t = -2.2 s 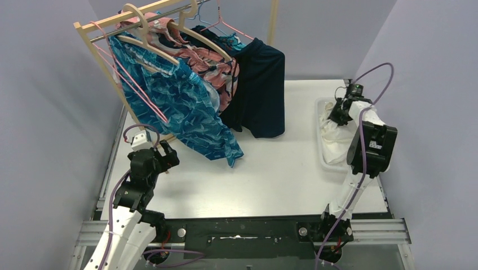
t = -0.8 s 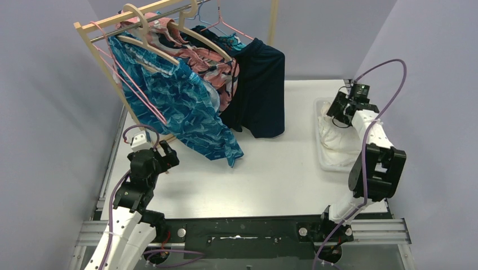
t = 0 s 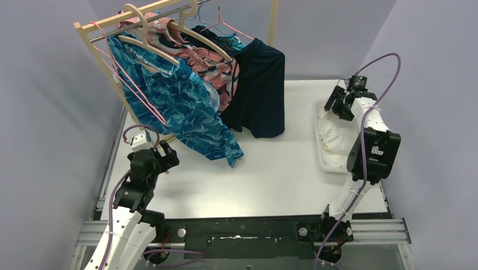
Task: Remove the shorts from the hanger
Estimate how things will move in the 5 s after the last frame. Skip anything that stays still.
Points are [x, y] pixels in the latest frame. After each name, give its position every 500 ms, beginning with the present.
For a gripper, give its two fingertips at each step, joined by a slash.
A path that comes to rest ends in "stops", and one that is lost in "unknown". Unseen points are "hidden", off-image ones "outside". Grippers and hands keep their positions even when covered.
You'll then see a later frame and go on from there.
robot's right gripper: [328, 110]/[340, 117] [325, 120]/[341, 132] [308, 134]/[321, 141] [277, 156]/[292, 157] [240, 170]/[262, 164] [232, 165]/[253, 156] [220, 135]/[239, 127] [199, 109]/[219, 97] [189, 89]/[208, 76] [188, 107]/[203, 89] [181, 92]/[198, 74]

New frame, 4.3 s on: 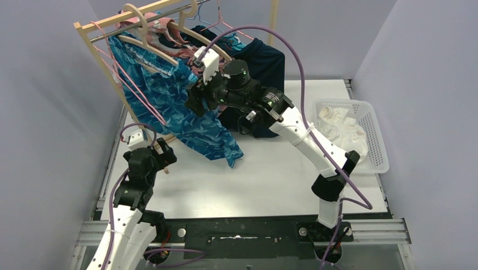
wooden hanger: [146, 45] [146, 45] [146, 45] [145, 44] [145, 42] [147, 42] [150, 43] stops
robot's right gripper: [185, 103]/[198, 90] [193, 91]/[213, 72] [179, 94]/[189, 81] [172, 86]/[181, 77] [172, 80]/[178, 74] [169, 74]/[176, 70] [173, 66]/[180, 62] [168, 79]/[187, 67] [183, 77]/[190, 73] [179, 65]/[186, 61] [177, 71]/[193, 61]

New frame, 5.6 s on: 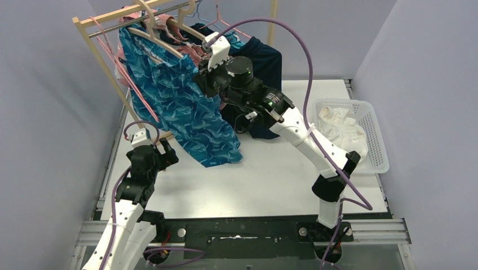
blue patterned shorts: [179, 103] [178, 103] [176, 101] [175, 99] [175, 100] [177, 102] [169, 103] [169, 104] [170, 104] [176, 105] [180, 107]
wooden hanger: [154, 41] [153, 41] [154, 40] [152, 40] [149, 42] [149, 44] [145, 43] [143, 44] [144, 44] [150, 43] [155, 43]
robot's right gripper: [195, 76]/[196, 76] [189, 78]/[200, 71] [191, 83]/[192, 82] [190, 79]/[190, 79] [189, 76]/[190, 76] [191, 69]/[193, 68] [185, 73]/[204, 61] [177, 86]/[193, 73] [168, 79]/[182, 68] [173, 69]/[180, 65] [174, 52]/[182, 47]

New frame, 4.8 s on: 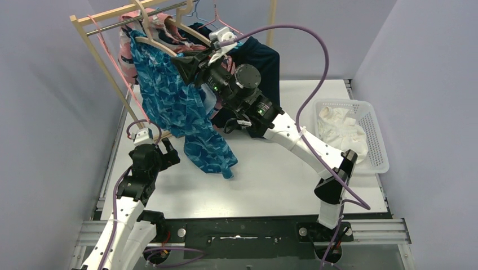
wooden hanger: [154, 43] [155, 43] [153, 42] [155, 41] [158, 40] [161, 40] [166, 37] [168, 39] [170, 40] [173, 40] [175, 40]
robot's left gripper: [155, 158]/[175, 151] [155, 158]/[175, 151] [155, 158]/[175, 151] [155, 158]/[175, 151] [155, 158]/[175, 151] [163, 148]/[181, 144] [185, 143]/[197, 147] [181, 97]/[189, 102] [184, 68]/[193, 61] [192, 60]/[200, 57] [197, 59]/[202, 58]
robot's right gripper: [174, 57]/[181, 52] [174, 56]/[181, 52] [178, 81]/[190, 73] [182, 81]/[189, 77] [178, 67]/[185, 63] [184, 74]/[191, 70] [193, 74]/[200, 71] [194, 77]/[201, 74] [194, 82]/[200, 79] [188, 91]/[193, 86] [189, 90]/[195, 85]

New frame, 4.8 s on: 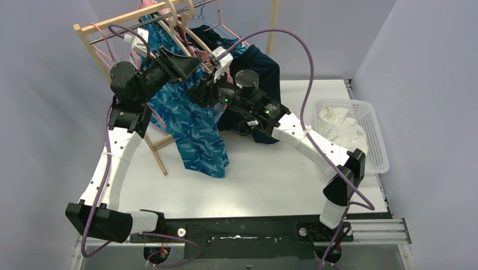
blue patterned shorts: [184, 104] [187, 106] [199, 132] [213, 157] [214, 160] [214, 160] [215, 160] [216, 160] [221, 161] [253, 162] [259, 172]
wooden hanger: [177, 39] [172, 42] [185, 84] [208, 122] [218, 136] [218, 137] [218, 137] [219, 137] [222, 136] [241, 130] [230, 143]
robot's left gripper: [196, 59]/[201, 58] [195, 66]/[200, 67] [203, 95]/[210, 103] [242, 138]/[250, 150] [224, 160]/[241, 168] [196, 146]/[212, 143] [208, 139]/[223, 140] [213, 128]/[224, 128] [225, 131]/[226, 131] [250, 118]/[252, 119] [226, 137]/[228, 138]
robot's right gripper: [187, 91]/[193, 87] [192, 95]/[197, 91] [222, 125]/[223, 124] [249, 143]/[250, 143] [258, 160]/[259, 160] [256, 160]/[256, 160] [256, 160]/[257, 160] [256, 161]/[256, 161] [267, 157]/[268, 157] [305, 135]/[307, 135] [277, 141]/[279, 141]

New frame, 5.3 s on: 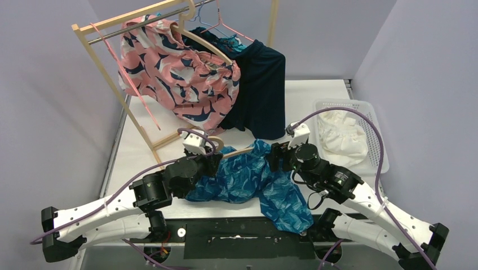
blue patterned shorts: [252, 182] [250, 183] [247, 184] [247, 185] [247, 184] [245, 184] [243, 183] [241, 186] [238, 188] [236, 189] [235, 191]
wooden hanger: [219, 157] [216, 159] [214, 161] [214, 162] [214, 161] [213, 161] [213, 162] [216, 162] [218, 166] [220, 171] [222, 173]
robot's left gripper: [218, 151]/[220, 152] [214, 154]/[216, 155] [213, 157]/[215, 158] [214, 159]/[216, 159] [210, 157]/[212, 157] [210, 157]/[212, 158] [208, 159]/[210, 159] [208, 157]/[210, 157] [209, 158]/[211, 158] [213, 163]/[215, 164] [207, 161]/[220, 169]
robot's right gripper: [268, 155]/[285, 149] [259, 147]/[272, 144] [260, 148]/[261, 148] [249, 152]/[259, 149] [266, 146]/[266, 146] [255, 149]/[270, 145] [264, 148]/[264, 148] [283, 152]/[283, 152] [274, 150]/[287, 147] [259, 170]/[264, 163] [261, 174]/[261, 173]

